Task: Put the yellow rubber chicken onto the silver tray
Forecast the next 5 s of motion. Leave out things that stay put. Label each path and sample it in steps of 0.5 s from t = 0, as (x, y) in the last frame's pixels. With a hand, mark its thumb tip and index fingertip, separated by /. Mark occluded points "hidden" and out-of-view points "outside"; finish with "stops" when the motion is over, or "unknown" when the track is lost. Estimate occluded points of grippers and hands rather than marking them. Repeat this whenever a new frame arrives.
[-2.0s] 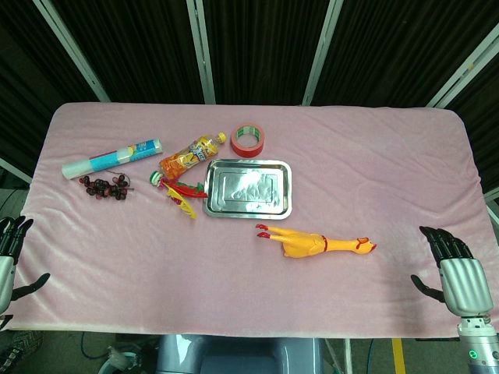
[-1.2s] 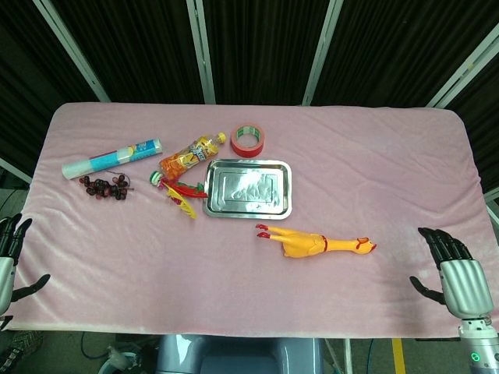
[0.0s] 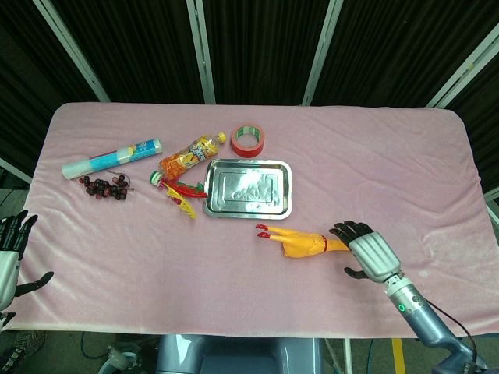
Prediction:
yellow rubber chicken: (313, 243) (313, 242) (313, 242) (313, 242) (313, 239) (309, 243) (295, 246) (281, 243) (276, 244) stops
left robot hand: (53, 273)/(37, 216) (54, 272)/(39, 215) (55, 273)/(41, 216) (58, 274)/(44, 217) (81, 270)/(75, 214) (126, 261)/(131, 211) (173, 254)/(183, 208) (220, 263)/(235, 217) (235, 261)/(252, 217) (247, 256)/(264, 221) (250, 265)/(270, 226)
right robot hand: (345, 269)/(329, 231) (334, 263)/(323, 236) (337, 258)/(328, 236) (337, 251)/(331, 237) (338, 249)/(333, 238) (336, 255)/(332, 243) (324, 258)/(320, 245) (311, 254)/(306, 241) (306, 254)/(301, 242) stops

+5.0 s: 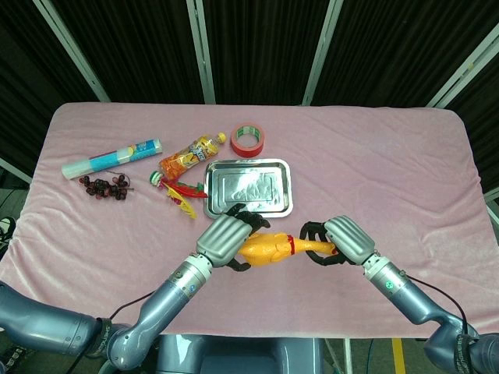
yellow rubber chicken: (275, 246) (274, 240) (270, 242) (270, 241) stops
left robot hand: (250, 265)/(270, 226) (247, 266)/(266, 226) (252, 258)/(266, 228) (253, 254)/(266, 226) (253, 255)/(267, 219) (253, 255)/(267, 217) (254, 255)/(263, 230) (254, 252)/(263, 228) (252, 256)/(264, 221) (249, 258)/(263, 219) (252, 251)/(260, 230)

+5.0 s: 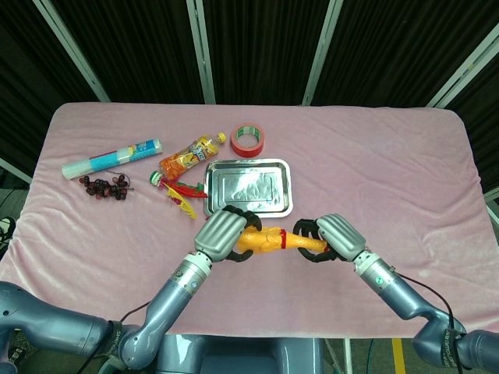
yellow rubber chicken: (267, 238) (267, 238) (271, 236) (275, 225) (275, 212) (261, 197) (256, 188) (253, 191) (249, 192) (255, 196) (258, 195)
left robot hand: (253, 251)/(260, 231) (253, 247)/(260, 229) (251, 254)/(264, 212) (232, 253)/(244, 194) (199, 248)/(205, 185) (168, 257)/(170, 195) (151, 259)/(147, 199) (149, 259)/(145, 199) (147, 259)/(140, 199) (145, 257)/(139, 196) (123, 248)/(112, 190)
right robot hand: (299, 249)/(294, 235) (299, 249)/(294, 235) (303, 247)/(298, 233) (305, 239)/(301, 226) (302, 226)/(299, 213) (286, 209)/(284, 196) (280, 200)/(276, 187) (276, 202)/(273, 189) (272, 204)/(269, 187) (274, 207)/(265, 162) (303, 193)/(298, 154)

